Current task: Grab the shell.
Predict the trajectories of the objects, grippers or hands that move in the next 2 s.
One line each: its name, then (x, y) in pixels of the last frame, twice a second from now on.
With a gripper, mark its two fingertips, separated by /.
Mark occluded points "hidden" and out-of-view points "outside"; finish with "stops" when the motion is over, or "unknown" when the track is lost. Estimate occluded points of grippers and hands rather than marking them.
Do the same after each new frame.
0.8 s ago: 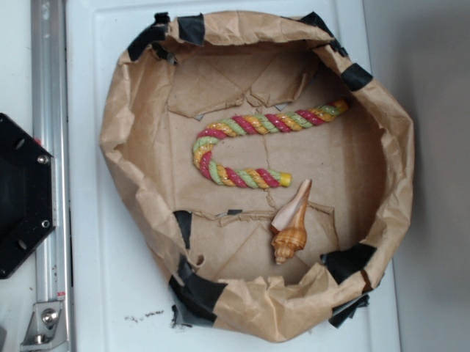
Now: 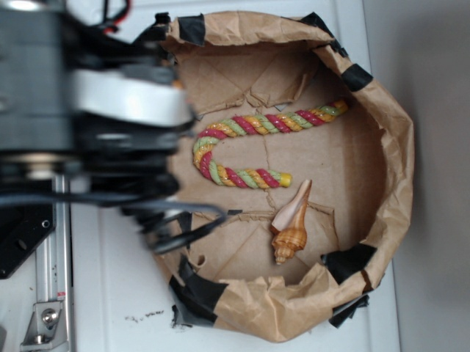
black robot gripper: (121, 139)/(173, 139) (196, 168)/(243, 176) (270, 197)/(314, 213) (265, 193)/(301, 207) (260, 190)/(288, 200)

